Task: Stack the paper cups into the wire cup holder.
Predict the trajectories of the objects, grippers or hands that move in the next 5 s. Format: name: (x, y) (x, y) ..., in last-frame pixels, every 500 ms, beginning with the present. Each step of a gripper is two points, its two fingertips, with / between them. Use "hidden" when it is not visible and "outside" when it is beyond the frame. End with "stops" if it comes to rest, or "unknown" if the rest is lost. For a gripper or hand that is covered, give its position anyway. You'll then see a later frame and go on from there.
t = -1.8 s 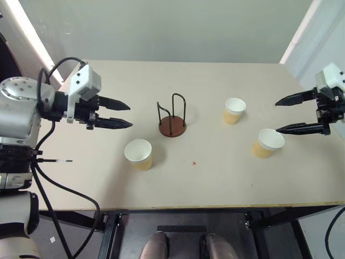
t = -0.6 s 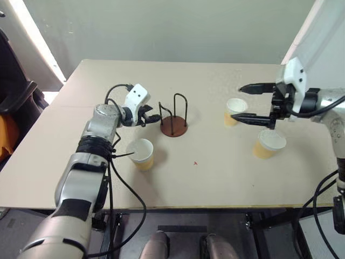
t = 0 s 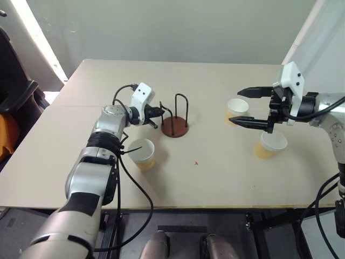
wire cup holder with wooden base: (175, 118) (185, 121) (201, 153) (203, 158) (205, 163) (205, 165) (205, 165) (205, 165) (202, 165) stops
yellow paper cup: (270, 144) (272, 145) (272, 145) (272, 145) (272, 145) (272, 145) (272, 145) (271, 145) (263, 112) (234, 106) (210, 136)
left gripper: (163, 111)/(165, 112) (174, 111)/(175, 112) (192, 136)/(193, 138) (190, 136)/(193, 148) (189, 136)/(193, 158) (178, 99)/(183, 128) (188, 102)/(193, 132) (192, 110)/(195, 140) (184, 112)/(186, 141) (173, 114)/(175, 143) (168, 116)/(169, 145)
right gripper: (237, 93)/(228, 119) (245, 100)/(239, 127) (255, 124)/(255, 152) (258, 127)/(258, 154) (261, 130)/(261, 157) (271, 134)/(269, 159) (271, 137)/(268, 159) (266, 140)/(264, 157) (266, 112)/(259, 124) (244, 109)/(237, 120) (218, 137)/(217, 147)

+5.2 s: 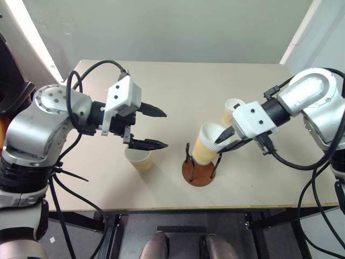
yellow paper cup: (209, 143) (202, 156) (201, 157) (200, 157) (199, 157) stops
yellow paper cup: (234, 111) (234, 111) (233, 111) (231, 112) (222, 118) (214, 125) (208, 134) (202, 144) (196, 153) (197, 156) (198, 156)
yellow paper cup: (139, 155) (139, 155) (138, 155) (137, 155) (136, 156) (134, 156) (134, 156) (134, 156) (133, 157) (133, 157) (149, 143)
left gripper: (167, 116)/(168, 146) (167, 100)/(173, 127) (166, 104)/(173, 131) (165, 109)/(171, 137) (160, 116)/(161, 146) (154, 123)/(152, 155) (151, 128)/(150, 159) (151, 129)/(150, 159) (145, 128)/(144, 157) (135, 145)/(131, 171) (150, 139)/(148, 163)
right gripper: (215, 142)/(217, 152) (216, 99)/(220, 123) (225, 109)/(226, 126) (231, 116)/(230, 128) (229, 120)/(225, 133) (227, 125)/(220, 138) (220, 136)/(216, 147) (212, 143)/(215, 154) (195, 125)/(212, 154) (177, 108)/(182, 141) (196, 109)/(197, 141)

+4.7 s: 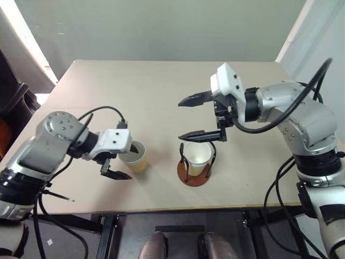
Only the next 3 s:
yellow paper cup: (197, 160) (198, 160) (199, 160) (201, 160) (204, 161) (203, 162) (200, 162)
yellow paper cup: (198, 156) (199, 156) (200, 156) (202, 157) (205, 158) (204, 158) (201, 158)
yellow paper cup: (134, 157) (160, 134) (186, 110) (203, 126) (204, 140) (203, 146) (202, 154)
left gripper: (139, 152)/(133, 178) (158, 131)/(158, 153) (177, 110)/(183, 129) (195, 129)/(199, 142) (200, 143)/(200, 154) (196, 139)/(191, 153) (162, 128)/(157, 147)
right gripper: (178, 105)/(178, 138) (207, 112)/(209, 144) (237, 118)/(240, 150) (250, 122)/(254, 155) (253, 124)/(254, 157) (252, 125)/(253, 156) (252, 124)/(251, 151)

